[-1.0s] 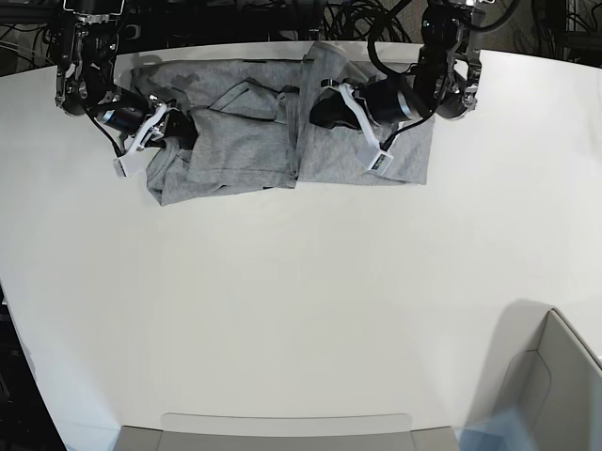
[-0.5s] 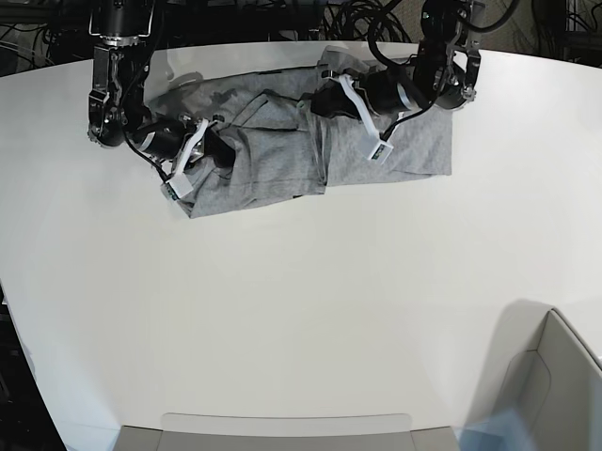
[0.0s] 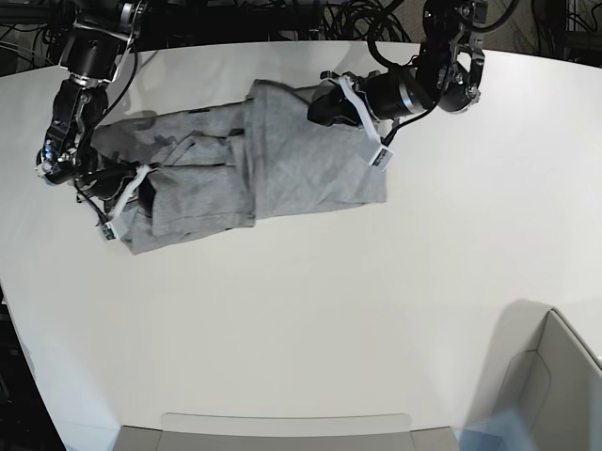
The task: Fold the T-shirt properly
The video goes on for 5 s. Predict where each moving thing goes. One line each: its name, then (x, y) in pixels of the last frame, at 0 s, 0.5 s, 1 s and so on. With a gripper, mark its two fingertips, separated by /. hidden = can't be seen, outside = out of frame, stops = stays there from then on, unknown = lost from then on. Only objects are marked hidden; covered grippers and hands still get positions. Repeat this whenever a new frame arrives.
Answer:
grey T-shirt with black lettering: (246, 165) (217, 176) (223, 184) (242, 184) (249, 185) (251, 186) (252, 187) (253, 187) (256, 184) (256, 184) (276, 175)
robot's left gripper: (306, 107)/(305, 107) (343, 114)/(343, 114) (359, 110)/(359, 110) (359, 111)/(359, 111) (360, 112)/(359, 112) (359, 113)/(359, 113) (358, 114)/(358, 114) (358, 114)/(358, 114) (300, 137)/(300, 137) (287, 126)/(287, 125) (323, 160)/(323, 160)
robot's right gripper: (144, 201)/(142, 201) (98, 221)/(96, 222) (187, 235)/(184, 237) (251, 224)/(248, 226) (310, 199)/(295, 217) (179, 271)/(169, 276) (212, 217)/(212, 217) (306, 148)/(306, 148) (182, 236)/(182, 237) (186, 224)/(186, 224) (211, 161)/(211, 161)

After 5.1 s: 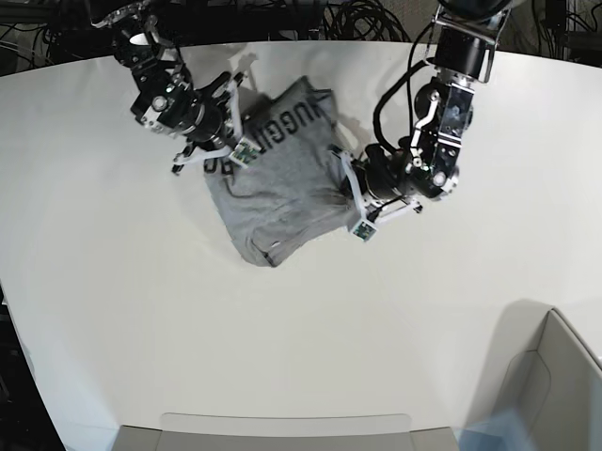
grey T-shirt with black lettering: (280, 174) (296, 173) (295, 175) (286, 183) (430, 228) stops
robot's left gripper: (340, 180)/(340, 180) (351, 246)/(350, 246) (290, 167)/(290, 167) (287, 154)/(287, 154) (422, 200)/(421, 200) (478, 229)/(478, 229) (515, 73)/(515, 73) outside outside outside outside
robot's right gripper: (233, 141)/(233, 141) (240, 154)/(239, 154) (136, 187)/(136, 187) (139, 172)/(139, 172) (143, 171)/(142, 171) (148, 155)/(147, 156) (131, 15)/(131, 15) outside outside outside outside

